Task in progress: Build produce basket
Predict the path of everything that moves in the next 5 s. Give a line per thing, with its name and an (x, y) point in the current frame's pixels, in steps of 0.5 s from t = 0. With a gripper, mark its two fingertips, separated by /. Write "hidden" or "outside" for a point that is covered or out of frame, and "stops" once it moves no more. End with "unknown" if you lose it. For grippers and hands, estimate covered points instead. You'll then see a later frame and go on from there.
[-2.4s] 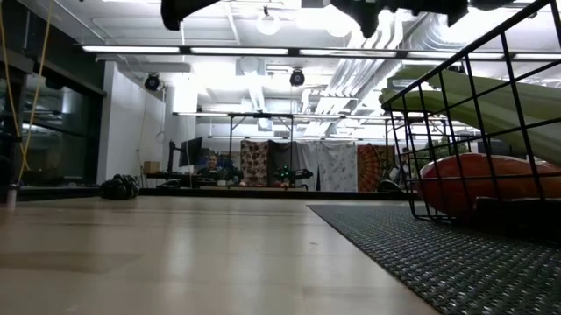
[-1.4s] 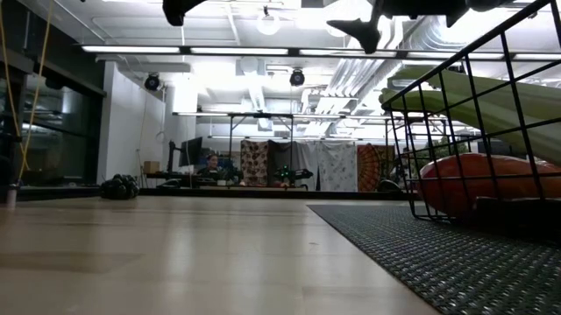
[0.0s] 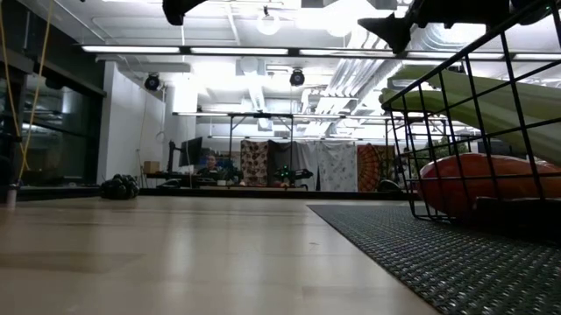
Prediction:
dark red round vegetable: hidden hidden hidden hidden hidden hidden hidden (161, 7) (194, 13) (250, 23) (305, 33)
robot's left gripper: outside (176, 51)/(181, 4) outside outside outside outside outside outside outside (277, 6)/outside (301, 32)/(305, 19)
robot's right gripper: outside/(356, 21) outside/(357, 31) (366, 3)/(359, 44) (366, 8)/(360, 49) (367, 9)/(360, 50) (367, 10)/(360, 51) (366, 11)/(360, 52) (366, 10)/(361, 53) (360, 4)/(359, 48) outside/(354, 44) outside/(327, 38)

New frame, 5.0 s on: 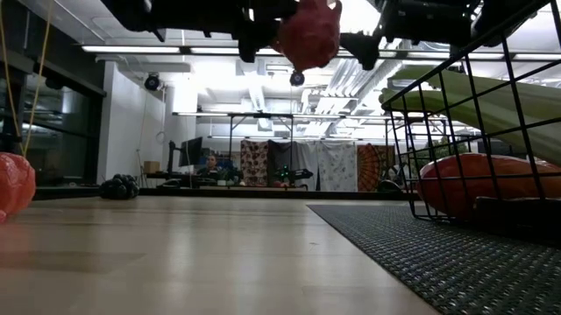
dark red round vegetable: (309, 34) (315, 36) (316, 37) (355, 22) (398, 6) (398, 2) hidden hidden hidden (539, 86) (534, 88)
robot's left gripper: (301, 34)/(306, 20) (307, 35)/(311, 22) (305, 37)/(312, 21) (277, 37)/(284, 20) outside outside stops
robot's right gripper: outside/(326, 35) outside/(311, 46) (315, 9)/(312, 37) (334, 8)/(331, 26) outside outside outside outside outside (559, 88)/outside outside

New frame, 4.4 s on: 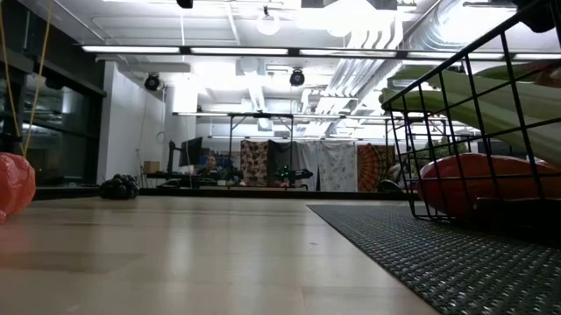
dark red round vegetable: (540, 86) (535, 87) (531, 89) (526, 91) stops
robot's left gripper: outside outside outside outside outside outside outside outside outside (214, 16)/outside (145, 79)/(162, 41)
robot's right gripper: outside outside outside/(515, 50) outside/(458, 23) outside/(391, 6) outside outside outside/(367, 19) stops

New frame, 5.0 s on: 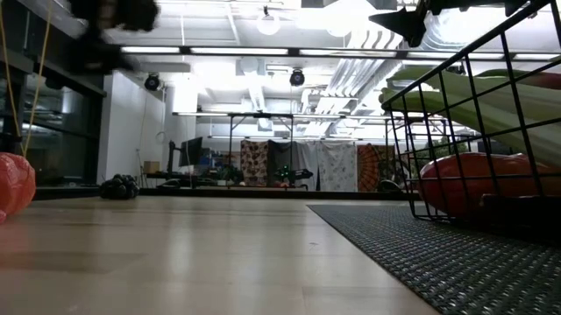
orange-red vegetable: (8, 184) (8, 184) (8, 184) (8, 184) (8, 184) (11, 177) (80, 108) (237, 31) (295, 45) (306, 45) (316, 27)
robot's left gripper: (145, 79)/(162, 41) (11, 134)/(51, 115) outside/(17, 149) outside/(33, 152) outside/(29, 201) outside/(25, 220) (117, 126)/(138, 108) (241, 57)/(252, 37) (297, 62)/(311, 41) (307, 59)/(324, 38) (317, 43)/(333, 19)
robot's right gripper: outside/(367, 18) outside/(367, 20) outside/(368, 25) outside/(368, 26) outside/(369, 27) outside/(369, 28) outside/(369, 32) (348, 28)/(361, 72) (307, 29)/(315, 77) (303, 15)/(308, 65) (304, 0)/(305, 50)

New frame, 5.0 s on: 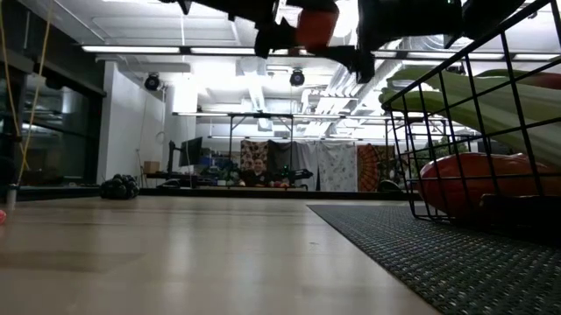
orange-red vegetable: (316, 27) (324, 24) (325, 21) (330, 19) (366, 6) hidden hidden hidden hidden hidden hidden
robot's left gripper: (317, 43)/(333, 19) (323, 45)/(341, 22) (325, 40)/(340, 8) (280, 23)/outside outside outside outside (218, 0)/outside outside outside (217, 5)/outside
robot's right gripper: (304, 0)/(305, 50) outside/(304, 48) (304, 2)/(304, 45) (310, 1)/(311, 44) outside/(348, 24) outside outside outside outside outside outside

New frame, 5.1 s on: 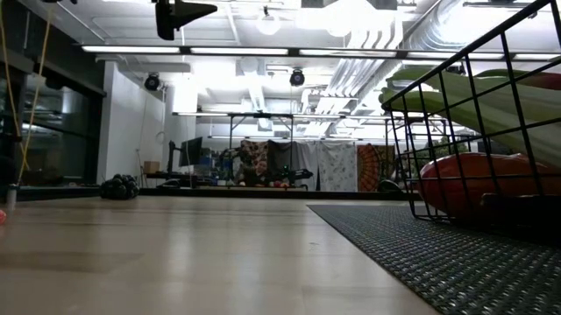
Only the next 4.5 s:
robot's right gripper: outside outside/(471, 21) (414, 2)/(433, 44) (413, 6)/(428, 47) (400, 59)/(421, 95) (388, 67)/(411, 97) (385, 82)/(411, 108) (414, 142)/(456, 145) (420, 177)/(462, 173) (412, 196)/(453, 191)

